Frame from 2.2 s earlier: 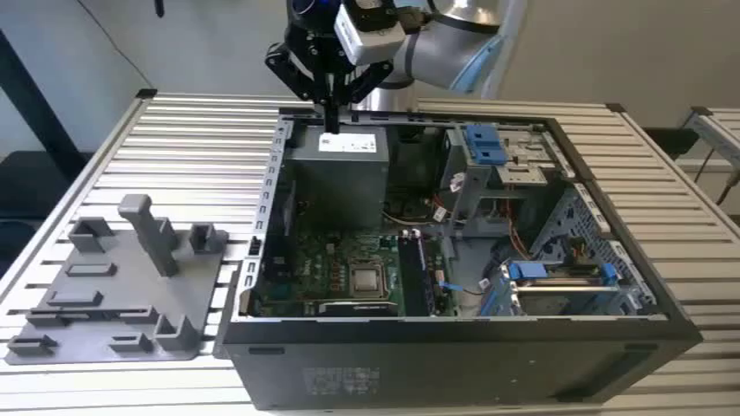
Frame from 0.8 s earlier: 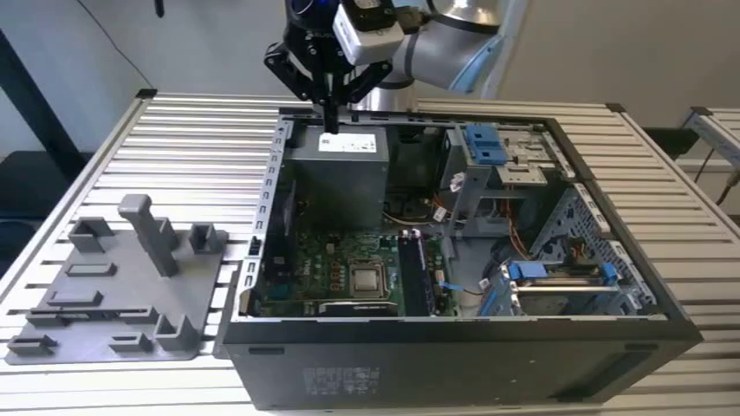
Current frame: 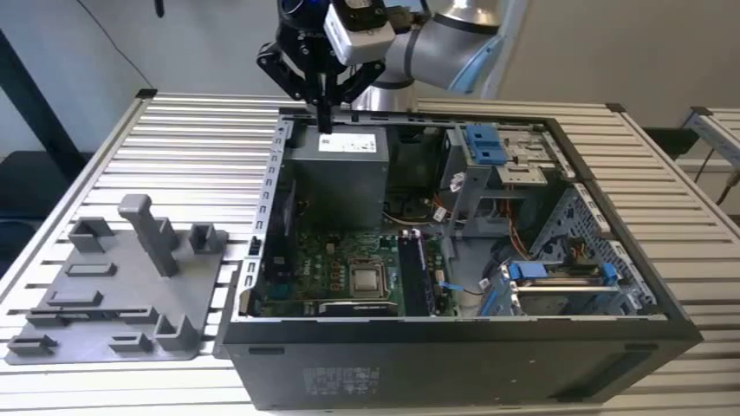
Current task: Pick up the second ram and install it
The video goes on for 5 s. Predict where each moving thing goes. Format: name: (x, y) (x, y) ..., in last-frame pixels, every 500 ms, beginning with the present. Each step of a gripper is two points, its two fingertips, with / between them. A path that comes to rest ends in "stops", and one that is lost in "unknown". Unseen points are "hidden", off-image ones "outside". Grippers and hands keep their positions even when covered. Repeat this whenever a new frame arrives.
gripper: (327, 127)/(326, 127) (323, 127)/(323, 127) (320, 127)/(319, 127) (317, 127)/(316, 127) (314, 127)/(313, 127) (311, 127)/(310, 127) (308, 127)/(307, 127) (305, 127)/(304, 127) (301, 127)/(301, 127) (295, 127)/(295, 127) (288, 127)/(287, 127)

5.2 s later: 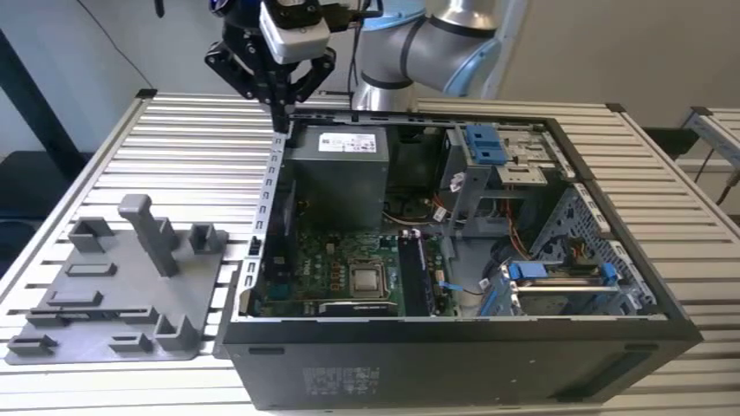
gripper: (285, 127)/(284, 126) (277, 126)/(277, 126) (270, 126)/(269, 126) (263, 126)/(263, 126) (257, 126)/(257, 126) (250, 126)/(250, 126) (244, 126)/(244, 126) (238, 126)/(237, 126) (230, 126)/(229, 126) (219, 126)/(219, 126) (207, 125)/(207, 125)

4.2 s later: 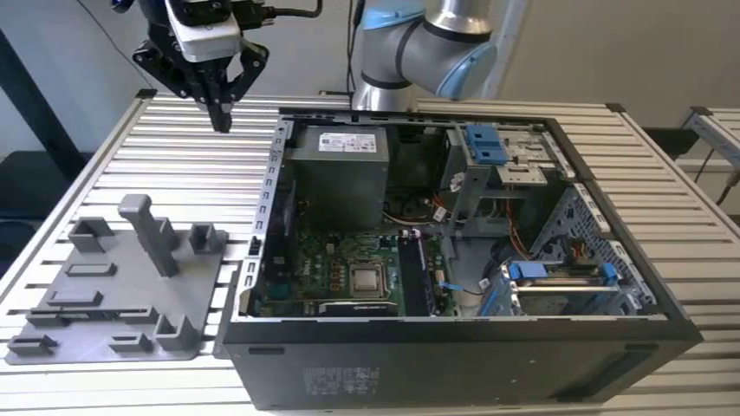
gripper: (226, 126)/(225, 126) (214, 126)/(214, 126) (203, 125)/(202, 125) (191, 125)/(190, 125) (178, 125)/(177, 125) (165, 125)/(165, 125) (153, 125)/(153, 125) (141, 125)/(140, 125) (129, 124)/(128, 124) (116, 124)/(116, 124) (103, 124)/(103, 124)

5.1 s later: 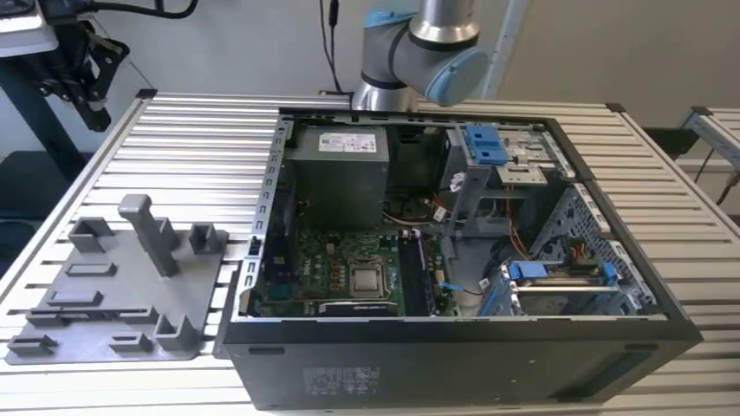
gripper: (101, 124)/(100, 124) (90, 124)/(89, 124) (82, 124)/(81, 124) (74, 124)/(73, 124) (72, 124)/(71, 124) (70, 126)/(69, 126) (64, 133)/(63, 133) (58, 141)/(57, 141) (54, 145)/(53, 145) (51, 149)/(51, 149) (49, 151)/(49, 151)

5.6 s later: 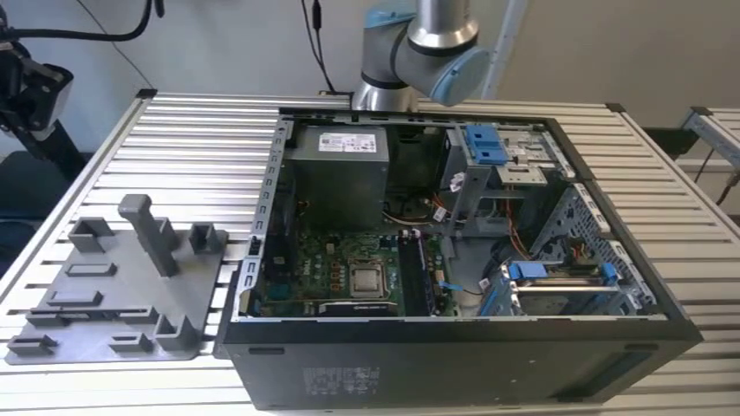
gripper: (48, 153)/(48, 153) (48, 154)/(47, 154) (48, 156)/(47, 156) (47, 158)/(47, 158) (46, 161)/(45, 161) (42, 168)/(41, 168) (35, 179)/(35, 179) (26, 192)/(26, 192) (15, 208)/(14, 208) (8, 218)/(8, 218) (9, 218)/(8, 218)

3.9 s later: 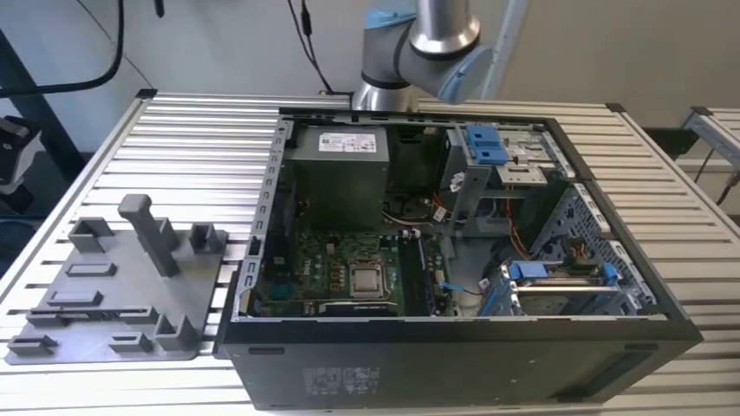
gripper: (17, 205)/(17, 205) (9, 217)/(8, 217) (8, 218)/(8, 218) (9, 217)/(8, 217) (7, 217)/(6, 217) (5, 217)/(4, 217) (3, 217)/(2, 217) stops

